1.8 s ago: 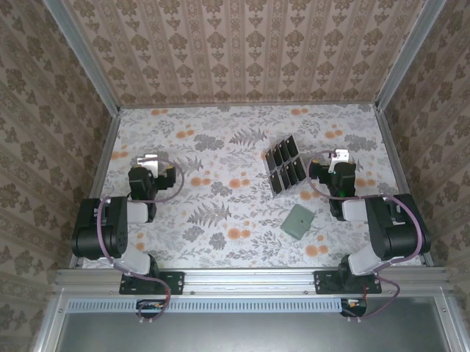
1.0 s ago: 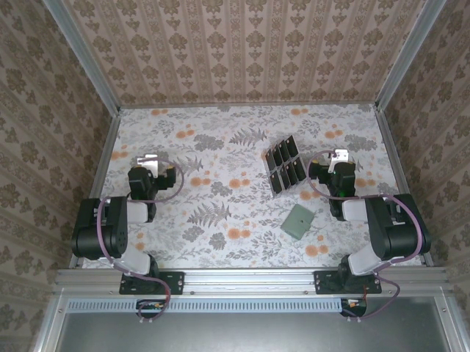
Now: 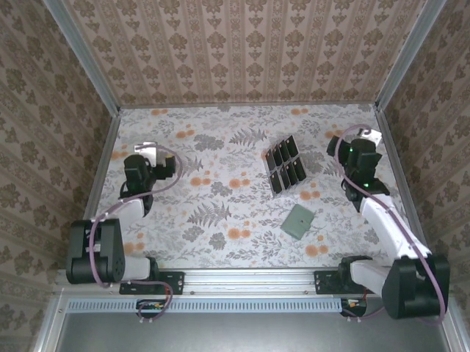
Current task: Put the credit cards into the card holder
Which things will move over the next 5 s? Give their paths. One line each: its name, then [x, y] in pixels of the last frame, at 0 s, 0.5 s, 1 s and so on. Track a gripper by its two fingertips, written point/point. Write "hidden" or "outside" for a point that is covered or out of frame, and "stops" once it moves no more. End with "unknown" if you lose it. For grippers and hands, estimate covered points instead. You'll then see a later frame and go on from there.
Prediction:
green card holder: [297, 221] [297, 221] [297, 221] [291, 222] [268, 221] [242, 215] [239, 213] [239, 213] [240, 213] [243, 208] [243, 205]
robot's left gripper: [142, 155]/[168, 156] [168, 149]/[196, 150] [182, 170]/[208, 170] [188, 175]/[214, 175] [190, 176]/[216, 176] [190, 180]/[216, 180] [178, 184]/[204, 181] [167, 188]/[191, 180] [169, 189]/[193, 181] [171, 190]/[195, 182] [192, 190]/[213, 181]
robot's right gripper: [339, 139]/[366, 150] [319, 205]/[335, 214] [299, 220]/[315, 227] [294, 216]/[304, 220] [275, 220]/[280, 221] [239, 196]/[243, 197] [233, 191]/[245, 190] [234, 214]/[244, 208] [240, 210]/[247, 205] [247, 203]/[247, 202] [244, 201]/[245, 201]

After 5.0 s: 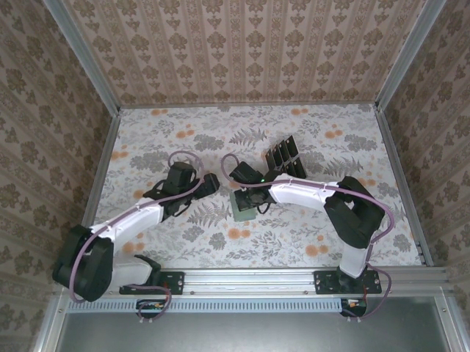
green card holder: [243, 205] [241, 202] [239, 201] [236, 200] [234, 200] [232, 200] [231, 201] [227, 201] [224, 204] [221, 207] [220, 208]
robot's left gripper: [192, 190]/[214, 181] [207, 191]/[226, 183] [217, 189]/[232, 182] [225, 187]/[232, 183] [229, 184]/[229, 184] [223, 186]/[227, 184] [211, 188]/[223, 184] [211, 189]/[224, 185] [206, 196]/[211, 194] [200, 202]/[205, 201] [192, 205]/[202, 203]
robot's right gripper: [244, 201]/[245, 201] [243, 198]/[243, 198] [239, 194]/[240, 194] [238, 193]/[238, 193] [242, 193]/[242, 193] [248, 193]/[249, 193] [237, 187]/[238, 187] [234, 184]/[234, 184] [243, 194]/[243, 194] [256, 203]/[263, 204] [230, 196]/[240, 196]

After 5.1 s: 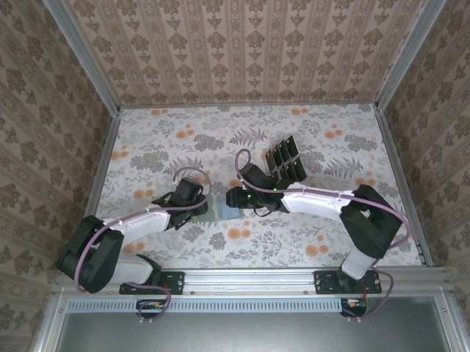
robot's right gripper: [229, 199]/[239, 200] [229, 202]/[239, 203] [227, 202]/[237, 203] [226, 200]/[235, 201] [225, 202]/[235, 203] [216, 201]/[226, 203] [211, 203]/[221, 205] [219, 198]/[230, 198] [220, 204]/[231, 204] [213, 204]/[224, 204] [206, 202]/[216, 204]

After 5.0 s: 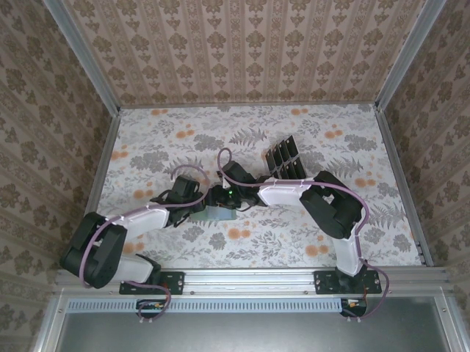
robot's left gripper: [191, 202]/[200, 199] [174, 204]/[183, 199] [167, 210]/[177, 204] [168, 209]/[179, 203] [174, 201]/[190, 196] [182, 204]/[199, 200] [182, 207]/[198, 203] [181, 207]/[198, 203] [180, 193]/[204, 188] [176, 192]/[201, 187] [174, 192]/[200, 187]
robot's right gripper: [206, 202]/[216, 204] [199, 201]/[209, 202] [185, 203]/[195, 204] [175, 186]/[185, 186] [222, 202]/[233, 202] [218, 209]/[228, 208] [216, 213]/[226, 212] [221, 209]/[231, 209] [247, 173]/[259, 172] [267, 177]/[277, 174] [273, 178]/[283, 175]

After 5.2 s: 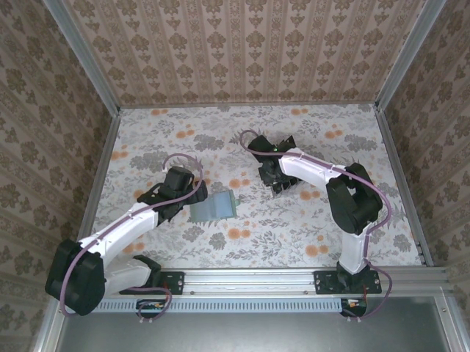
black credit card: [275, 183] [275, 183] [275, 183] [275, 181] [272, 177] [268, 173] [228, 195] [216, 197] [220, 204] stops
robot's left gripper: [174, 192]/[200, 187] [174, 192]/[200, 187] [174, 193]/[200, 188] [175, 194]/[200, 189] [175, 194]/[200, 189] [176, 195]/[201, 191] [173, 200]/[198, 196] [170, 203]/[196, 199] [170, 204]/[196, 201] [174, 204]/[200, 203] [170, 212]/[196, 208]
robot's right gripper: [272, 179]/[281, 177] [272, 183]/[278, 182] [273, 183]/[278, 181] [275, 181]/[278, 180] [274, 181]/[274, 180] [269, 171]/[270, 171] [231, 193]/[231, 193] [218, 196]/[219, 196] [224, 204]/[224, 204] stops

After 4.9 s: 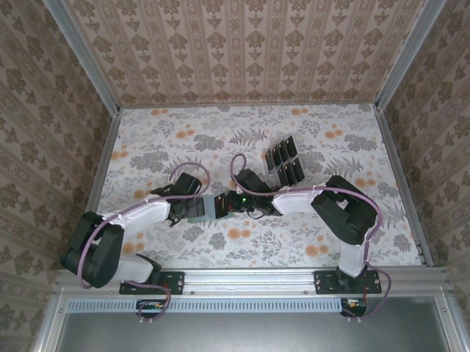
black credit card: [221, 205] [221, 205] [215, 197] [215, 199] [214, 200] [214, 202] [213, 203] [213, 204] [213, 205] [212, 206] [209, 206]
robot's right gripper: [225, 204]/[225, 204] [225, 202]/[225, 202] [219, 196]/[219, 196] [219, 198]/[219, 198] [218, 198]/[218, 198] [218, 201]/[218, 201] [219, 202]/[219, 202] [217, 202]/[217, 203] [218, 203]/[218, 204] [217, 205]/[217, 205] [212, 205]/[212, 205]

